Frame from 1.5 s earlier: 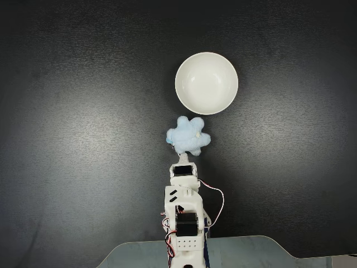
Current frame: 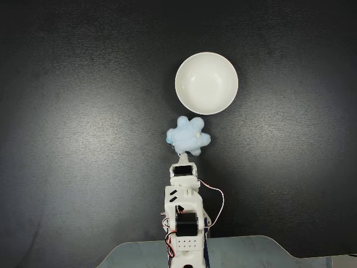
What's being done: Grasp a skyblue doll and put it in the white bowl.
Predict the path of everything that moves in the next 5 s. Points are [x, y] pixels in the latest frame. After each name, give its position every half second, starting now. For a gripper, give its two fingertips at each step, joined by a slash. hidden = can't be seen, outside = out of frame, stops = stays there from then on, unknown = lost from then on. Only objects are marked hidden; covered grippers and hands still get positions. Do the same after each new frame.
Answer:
white robot gripper: [184, 154]/[184, 156] [184, 154]/[184, 156] [184, 154]/[184, 156] [184, 154]/[184, 156] [184, 149]/[184, 152] [182, 150]/[183, 154] [181, 151]/[182, 155] [184, 140]/[187, 145] [184, 137]/[191, 145] [175, 133]/[194, 148] [166, 129]/[196, 150]

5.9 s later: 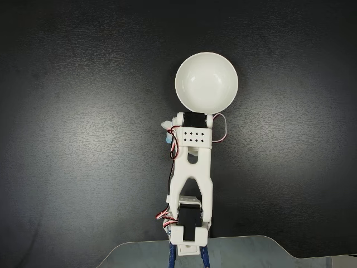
sky-blue plush doll: [189, 136] [189, 136] [189, 136] [189, 135] [192, 135] [196, 136] [200, 136] [204, 136] [211, 90] [213, 73] [218, 89]
white robot gripper: [162, 125]/[196, 152] [167, 120]/[201, 148] [173, 120]/[205, 148] [174, 123]/[206, 146] [181, 127]/[206, 146] [189, 132]/[207, 146] [196, 135]/[207, 146] [200, 130]/[210, 141] [207, 88]/[217, 99] [208, 71]/[218, 82] [213, 86]/[222, 96]

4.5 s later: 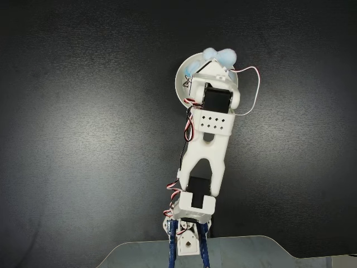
sky-blue plush doll: [213, 73] [218, 89] [220, 84] [217, 83] [212, 83] stops
white robot gripper: [208, 71]/[218, 82] [213, 86]/[222, 96] [215, 80]/[225, 91] [211, 60]/[224, 83] [205, 37]/[223, 74] [185, 30]/[207, 71] [188, 111]/[194, 124] [189, 147]/[191, 152] [188, 155]/[189, 159] stops

